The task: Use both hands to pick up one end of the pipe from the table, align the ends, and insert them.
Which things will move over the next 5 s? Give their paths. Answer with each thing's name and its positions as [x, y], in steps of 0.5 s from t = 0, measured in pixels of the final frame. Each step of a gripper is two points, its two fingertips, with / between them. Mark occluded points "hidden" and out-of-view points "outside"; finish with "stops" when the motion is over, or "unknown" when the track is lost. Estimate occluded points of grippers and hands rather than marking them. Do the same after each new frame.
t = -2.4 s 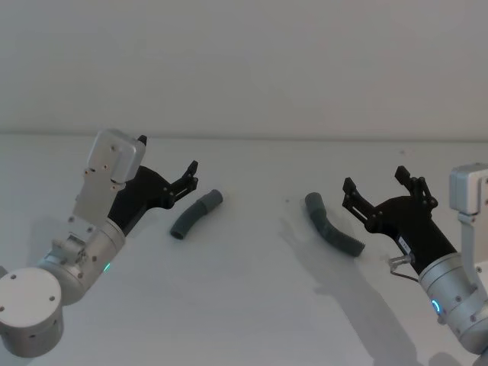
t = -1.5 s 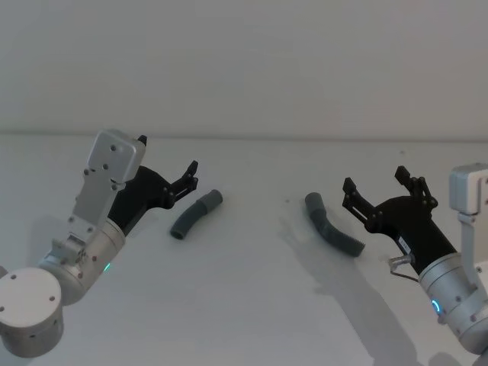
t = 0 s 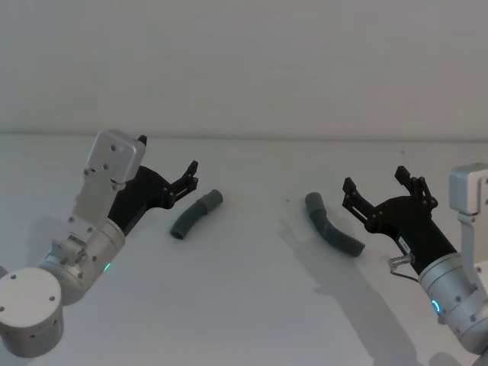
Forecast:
robot's left gripper: [147, 139]/[194, 165] [147, 139]/[195, 165] [155, 142]/[200, 169] [154, 145]/[199, 167] [157, 154]/[200, 176] [168, 168]/[207, 194] [170, 176]/[207, 202] [187, 182]/[221, 211] [192, 189]/[224, 218] [184, 192]/[217, 219] [185, 191]/[218, 218]
robot's right gripper: [348, 179]/[400, 167] [348, 179]/[399, 167] [339, 178]/[389, 163] [325, 183]/[373, 166] [317, 186]/[362, 170] [312, 188]/[357, 173] [308, 192]/[351, 177] [303, 199]/[346, 184] [302, 211]/[344, 193] [301, 219]/[342, 201] [304, 224]/[344, 206]

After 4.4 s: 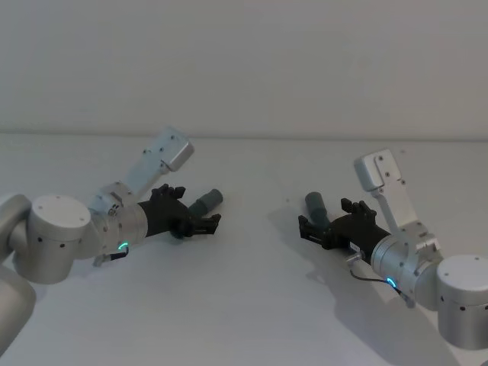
gray hose with white connector: [198, 211] [198, 211] [198, 211] [198, 211] [198, 211] [198, 210] [197, 209] [202, 203] [210, 189] [218, 174] [225, 162]
gray hose with wide socket: [329, 229] [329, 229] [329, 229] [329, 229] [329, 229] [330, 228] [330, 226] [331, 223] [343, 205] [354, 191] [360, 191]
robot's left gripper: [185, 192]/[218, 220] [184, 191]/[217, 218] [187, 192]/[220, 218] [185, 195]/[218, 221] [184, 195]/[217, 220] [190, 200]/[210, 215] [194, 203]/[204, 211] [198, 198]/[208, 207] [209, 183]/[217, 194] [216, 165]/[221, 179] [219, 146]/[220, 163]
robot's right gripper: [301, 218]/[342, 200] [303, 223]/[343, 205] [306, 226]/[346, 209] [305, 227]/[345, 210] [306, 227]/[343, 211] [315, 223]/[333, 215] [322, 221]/[328, 218] [323, 219]/[329, 217] [335, 200]/[341, 197] [354, 181]/[360, 176] [360, 180]/[365, 173]

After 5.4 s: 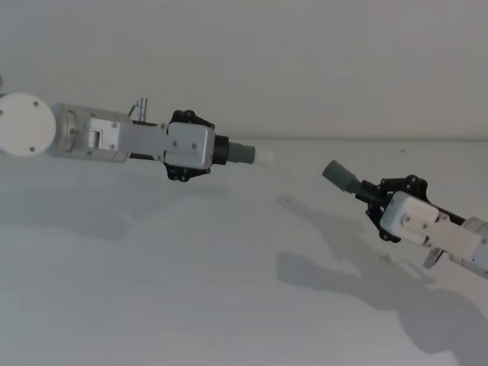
gray hose with white connector: [230, 152] [234, 159] [238, 166] stops
gray hose with wide socket: [364, 191] [362, 197] [360, 204] [336, 201] [328, 194] [325, 194] [327, 192] [328, 193] [327, 196] [326, 197] [324, 198]
robot's left gripper: [226, 143]/[224, 160] [233, 152]/[229, 169] [235, 156]/[230, 173] stops
robot's right gripper: [359, 191]/[363, 184] [361, 202]/[363, 195] [356, 205]/[358, 198] [334, 204]/[337, 196] [325, 195]/[327, 188] [321, 196]/[323, 189] [323, 194]/[325, 187] [324, 194]/[326, 187] [323, 199]/[325, 192] [323, 200]/[324, 193] [319, 203]/[321, 196]

